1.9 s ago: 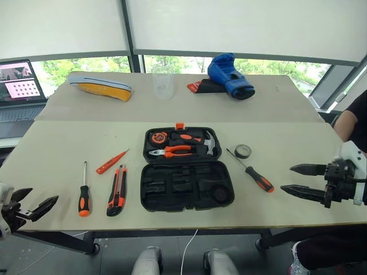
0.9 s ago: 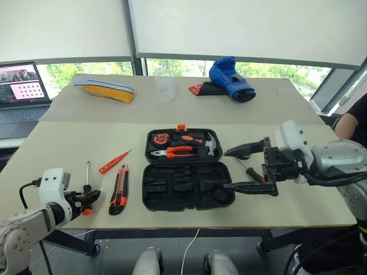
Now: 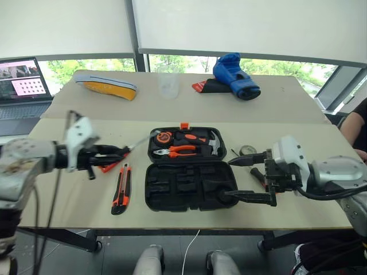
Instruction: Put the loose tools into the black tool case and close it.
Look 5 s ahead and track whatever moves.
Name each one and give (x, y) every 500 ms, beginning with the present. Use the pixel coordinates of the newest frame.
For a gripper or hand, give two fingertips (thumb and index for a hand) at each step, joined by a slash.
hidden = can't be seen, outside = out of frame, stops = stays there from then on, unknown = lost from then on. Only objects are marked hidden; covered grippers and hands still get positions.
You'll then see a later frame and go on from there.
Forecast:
black and orange screwdriver: (127, 151) (168, 168) (180, 168) (179, 167) (180, 167) (182, 167) (178, 167) (176, 167) stops
black and orange screwdriver: (256, 173) (256, 173) (258, 174) (258, 174) (258, 174) (259, 175) (255, 173) (254, 173) (240, 149) (211, 156) (199, 170)
roll of black tape: (248, 152) (247, 152) (249, 153) (249, 153) (249, 153) (249, 154) (246, 152) (245, 152) (259, 145) (264, 144) (264, 144)
left gripper: (126, 150)/(124, 156) (159, 166)/(158, 172) (172, 167)/(170, 175) (177, 165)/(175, 170) (179, 165)/(177, 169) (181, 165)/(178, 169) (190, 147)/(188, 169) (188, 146)/(185, 173) (167, 155)/(162, 180) (161, 158)/(155, 183) (160, 157)/(156, 182)
right gripper: (228, 163)/(224, 193) (247, 164)/(237, 191) (253, 164)/(241, 189) (253, 164)/(240, 190) (254, 164)/(241, 189) (256, 165)/(242, 188) (276, 173)/(258, 184) (271, 178)/(256, 185) (257, 155)/(248, 163) (227, 156)/(224, 166) (214, 165)/(213, 176)

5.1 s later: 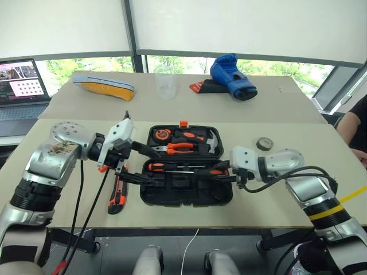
orange voltage tester pen: (114, 161) (110, 163) (108, 163) (108, 164) (108, 164) (113, 161) (112, 159) (124, 140) (166, 173) (163, 179) (164, 178)
roll of black tape: (264, 144) (260, 143) (257, 142) (257, 141) (257, 141) hidden (262, 143) stops
left gripper: (160, 156)/(156, 182) (161, 155)/(158, 180) (161, 156)/(157, 181) (147, 162)/(147, 185) (89, 172)/(102, 189) (74, 165)/(90, 180) (105, 152)/(115, 164) (122, 137)/(124, 144) (162, 170)/(160, 176) (161, 173)/(158, 182) (164, 163)/(163, 180)
right gripper: (211, 167)/(210, 178) (203, 156)/(202, 176) (192, 166)/(192, 174) (192, 167)/(191, 174) (208, 148)/(203, 169) (209, 151)/(203, 177) (214, 155)/(205, 183) (224, 162)/(215, 191) (224, 162)/(213, 190) stops

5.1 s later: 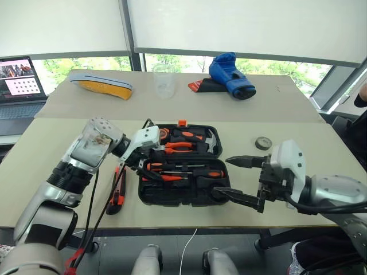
orange and black utility knife: (118, 190) (116, 191) (117, 189) (116, 189) (115, 191) (114, 192) (116, 190) (113, 187) (140, 177) (168, 181) (179, 191)
left gripper: (165, 160)/(163, 180) (171, 170)/(170, 174) (170, 174)/(168, 178) (171, 174)/(169, 178) (155, 174)/(156, 181) (93, 171)/(108, 188) (100, 180)/(116, 193) (110, 184)/(123, 189) (138, 174)/(140, 184) (165, 175)/(162, 189) (174, 181)/(172, 198)
right gripper: (225, 160)/(213, 188) (227, 162)/(214, 188) (227, 163)/(215, 189) (227, 161)/(215, 187) (224, 161)/(213, 186) (207, 162)/(202, 190) (203, 165)/(200, 194) (207, 166)/(202, 195) (212, 168)/(206, 196) (216, 169)/(208, 198) (220, 170)/(209, 198)
human hand: outside outside outside outside outside (365, 154)/(357, 163) (366, 154)/(361, 164) (365, 150)/(357, 159) (366, 154)/(362, 161) (366, 156)/(364, 163) (366, 157)/(364, 165)

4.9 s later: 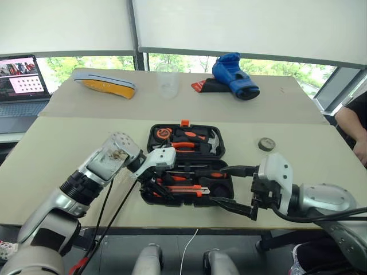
orange and black utility knife: (179, 191) (178, 194) (178, 194) (177, 194) (175, 195) (176, 194) (175, 194) (173, 194) stops
roll of black tape: (267, 144) (268, 145) (268, 145) (266, 146) (264, 144) (265, 145) (264, 144) (260, 142) (263, 142) (259, 143) (256, 144)
left gripper: (174, 183)/(172, 198) (174, 172)/(170, 199) (171, 187)/(169, 191) (175, 187)/(172, 191) (176, 185)/(174, 189) (176, 188)/(173, 191) (177, 169)/(173, 177) (182, 137)/(180, 161) (179, 143)/(177, 169) (177, 142)/(175, 169) (175, 142)/(173, 169)
right gripper: (220, 170)/(209, 198) (220, 170)/(209, 198) (220, 171)/(209, 199) (221, 172)/(210, 200) (221, 175)/(210, 202) (222, 175)/(210, 202) (234, 173)/(221, 199) (264, 147)/(249, 166) (261, 137)/(251, 150) (258, 140)/(251, 150) (254, 142)/(251, 148)
human hand: (366, 157)/(364, 166) (366, 157)/(365, 164) (366, 160)/(366, 167) (366, 155)/(362, 163) (366, 148)/(361, 158) (366, 153)/(361, 160) (366, 156)/(363, 163) (365, 148)/(358, 158) (366, 151)/(362, 159) (366, 150)/(361, 158) (365, 150)/(359, 158)

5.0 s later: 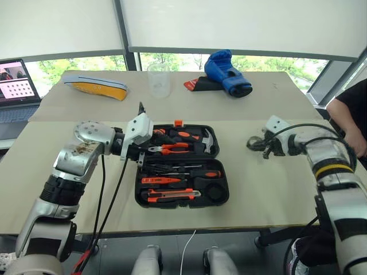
black and orange screwdriver: (170, 167) (170, 166) (173, 166) (171, 166) (174, 167) (178, 170) (179, 176) (181, 175) (178, 177) (178, 176) (185, 152)
black and orange screwdriver: (191, 174) (191, 172) (193, 172) (192, 172) (195, 173) (199, 176) (200, 184) (202, 183) (201, 185) (201, 184) (204, 159)
orange voltage tester pen: (163, 180) (164, 178) (166, 178) (165, 179) (168, 179) (172, 183) (170, 188) (173, 187) (170, 190) (170, 190) (178, 164)
orange and black utility knife: (171, 195) (171, 192) (173, 194) (172, 193) (176, 193) (180, 198) (178, 206) (181, 204) (178, 207) (178, 206) (185, 178)
roll of black tape: (256, 144) (216, 188) (217, 191) (216, 191) (220, 190) (224, 195) (225, 205) (227, 204) (225, 207) (225, 205) (227, 177)
black tool case: (181, 166) (181, 164) (183, 165) (182, 165) (186, 165) (189, 169) (190, 175) (192, 175) (190, 176) (190, 175) (196, 142)
left gripper: (175, 142)/(173, 169) (177, 167)/(172, 197) (177, 164)/(170, 194) (150, 157)/(151, 176) (132, 168)/(131, 172) (143, 175)/(142, 179) (135, 179)/(136, 184) (159, 142)/(159, 146) (159, 146)/(158, 149) (153, 146)/(152, 150) (156, 117)/(156, 121)
right gripper: (254, 142)/(251, 148) (217, 191)/(213, 199) (220, 187)/(217, 202) (231, 170)/(228, 184) (240, 169)/(240, 172) (238, 175)/(238, 180) (251, 182)/(248, 189) (243, 139)/(228, 147) (224, 150)/(224, 154) (226, 149)/(226, 153) (236, 124)/(235, 132)

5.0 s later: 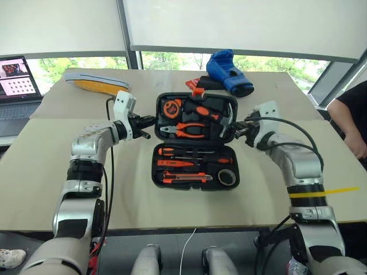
black and orange screwdriver: (185, 152) (188, 159) hidden hidden hidden hidden hidden hidden hidden hidden hidden
roll of black tape: (227, 177) (232, 183) hidden hidden hidden hidden hidden hidden hidden hidden hidden
black tool case: (196, 142) (198, 159) (196, 176) (200, 178) (210, 174) (208, 173) (204, 174) (202, 174) (201, 173) (204, 174) (205, 175)
left gripper: (156, 117)/(156, 121) (149, 140)/(153, 146) (143, 153)/(150, 160) (164, 136)/(165, 139) (173, 167)/(171, 170) (209, 168)/(207, 172) (210, 168)/(208, 172) (210, 167)/(209, 171) stops
right gripper: (236, 124)/(235, 132) (243, 145)/(240, 150) (244, 179)/(238, 184) (232, 211)/(232, 214) (248, 174)/(248, 176) (245, 194)/(244, 196) (229, 187)/(228, 190) (225, 189)/(224, 192) (225, 175)/(225, 178) (229, 180)/(229, 183) (225, 189)/(225, 192)
human hand: (366, 151)/(360, 159) (365, 152)/(359, 160) (365, 153)/(358, 160) (366, 156)/(362, 163) (366, 158)/(365, 165) (366, 155)/(362, 163) (364, 155)/(356, 163) (362, 154)/(354, 162) (361, 153)/(353, 161) (365, 156)/(358, 164) (366, 157)/(358, 165)

